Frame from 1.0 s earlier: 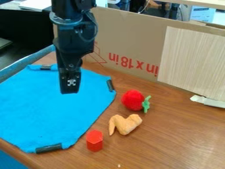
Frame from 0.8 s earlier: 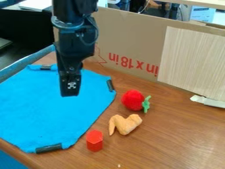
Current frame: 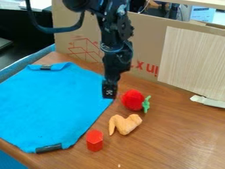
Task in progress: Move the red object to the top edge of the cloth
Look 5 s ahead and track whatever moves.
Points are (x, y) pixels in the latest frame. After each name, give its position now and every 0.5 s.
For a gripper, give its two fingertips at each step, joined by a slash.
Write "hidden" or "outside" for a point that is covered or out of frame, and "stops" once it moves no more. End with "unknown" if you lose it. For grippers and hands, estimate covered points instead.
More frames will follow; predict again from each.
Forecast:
red plush strawberry: (135, 101) (135, 101) (137, 99) (130, 96) (122, 92) (99, 80) (80, 70) (68, 63) (62, 61) (56, 61) (51, 65)
blue cloth: (49, 104) (49, 104) (49, 104) (49, 104) (49, 104) (46, 102) (44, 101) stops
black robot gripper: (109, 98)/(109, 79) (128, 97)/(121, 81) (141, 108)/(133, 92) (133, 103)/(126, 89) (125, 98)/(118, 87) (102, 85)/(92, 75) (84, 75)/(72, 67) (73, 69)/(60, 63) (68, 67)/(55, 61) (62, 66)/(49, 60) (58, 70)/(45, 63)

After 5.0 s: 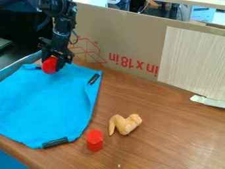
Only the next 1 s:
red plush strawberry: (51, 65) (51, 67) (55, 70)
black robot gripper: (58, 70)/(45, 63) (59, 63)/(40, 54) (65, 54)/(46, 47)

